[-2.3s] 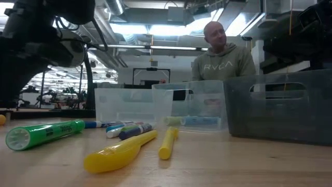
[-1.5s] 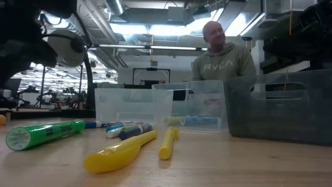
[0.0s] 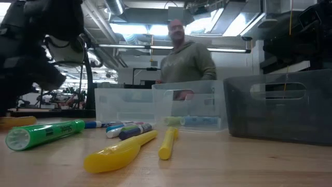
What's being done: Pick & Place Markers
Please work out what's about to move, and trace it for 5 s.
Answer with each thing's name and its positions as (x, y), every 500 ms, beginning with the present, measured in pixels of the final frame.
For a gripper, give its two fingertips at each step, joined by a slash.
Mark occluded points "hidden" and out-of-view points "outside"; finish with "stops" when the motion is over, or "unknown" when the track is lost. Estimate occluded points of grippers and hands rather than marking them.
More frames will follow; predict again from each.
orange highlighter: (10, 123) (34, 112) (57, 102) (80, 92) (114, 58) (145, 33) (165, 29) (169, 36) (176, 27) (184, 23) (196, 35)
robot's left gripper: outside (26, 126)/(30, 124) (62, 118)/(65, 115) (90, 95)/(92, 89) (125, 60)/(125, 54) (158, 29)/(157, 22) (170, 35)/(171, 30) (172, 42)/(173, 38) (180, 33)/(181, 29) (185, 23)/(186, 20) (200, 35)/(202, 32)

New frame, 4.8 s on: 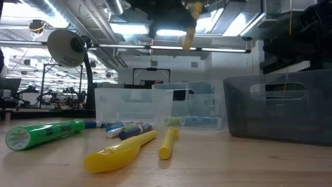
orange highlighter: (192, 26) (202, 49) (199, 73) (199, 86) (197, 95) (198, 102) (192, 117) (193, 121) stops
light blue highlighter: (201, 122) (201, 122) (201, 122) (201, 122) (201, 122) (208, 122) (212, 122) stops
robot's left gripper: (195, 30)/(197, 27) (205, 50)/(207, 48) (200, 76)/(203, 75) (198, 87)/(201, 86) (198, 98)/(201, 98) (197, 106)/(201, 106) (196, 105)/(203, 104) (200, 90)/(206, 87) (188, 71)/(192, 67) (181, 44)/(184, 40) (152, 45)/(153, 41)

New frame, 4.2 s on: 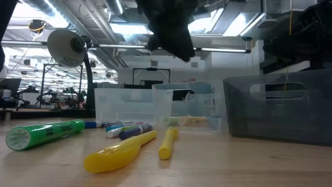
orange highlighter: hidden hidden hidden hidden hidden hidden hidden (0, 119) (1, 120) (7, 121) (17, 121)
robot's left gripper: (188, 61)/(192, 57) (170, 47)/(173, 43) (133, 55)/(134, 50) (41, 88)/(43, 83) outside outside outside outside outside outside outside

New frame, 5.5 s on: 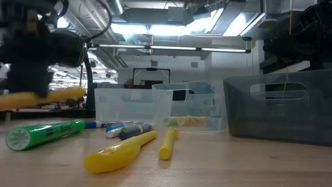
orange highlighter: (39, 98) (84, 60) (125, 28) (141, 23) (148, 22) (149, 24) (152, 28) (154, 31) (161, 32) (174, 27) (186, 44)
robot's left gripper: (45, 104)/(46, 98) (105, 51)/(104, 44) (135, 31)/(134, 25) (150, 15)/(149, 10) (153, 21)/(153, 18) (154, 28)/(155, 24) (155, 32)/(156, 29) (156, 35)/(157, 32) (163, 23)/(164, 20) (176, 24)/(177, 22) (199, 44)/(201, 43)

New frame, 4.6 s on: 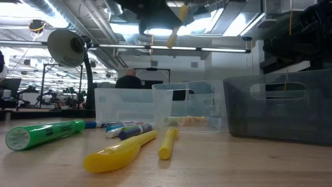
orange highlighter: (177, 26) (189, 48) (200, 70) (202, 89) (198, 98) (197, 106) (198, 116) (196, 118) (195, 120) stops
robot's left gripper: (180, 28)/(181, 26) (204, 49)/(206, 47) (209, 79)/(211, 78) (206, 88)/(209, 86) (198, 101)/(202, 100) (200, 101)/(204, 99) (200, 100)/(206, 98) (205, 83)/(209, 80) (186, 45)/(189, 41) (143, 41)/(144, 37) (84, 63)/(85, 62)

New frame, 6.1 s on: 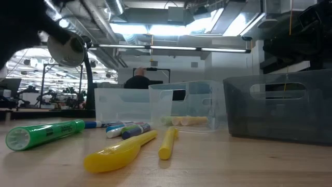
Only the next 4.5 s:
teal highlighter: hidden hidden hidden hidden (20, 119) (42, 118) (65, 117) (75, 117) (72, 117) (70, 117)
robot's left gripper: outside outside outside outside (3, 122)/outside (64, 98)/(58, 101) (77, 100)/(71, 104) (86, 120)/(81, 123) (83, 121)/(80, 123) (82, 121)/(80, 123)

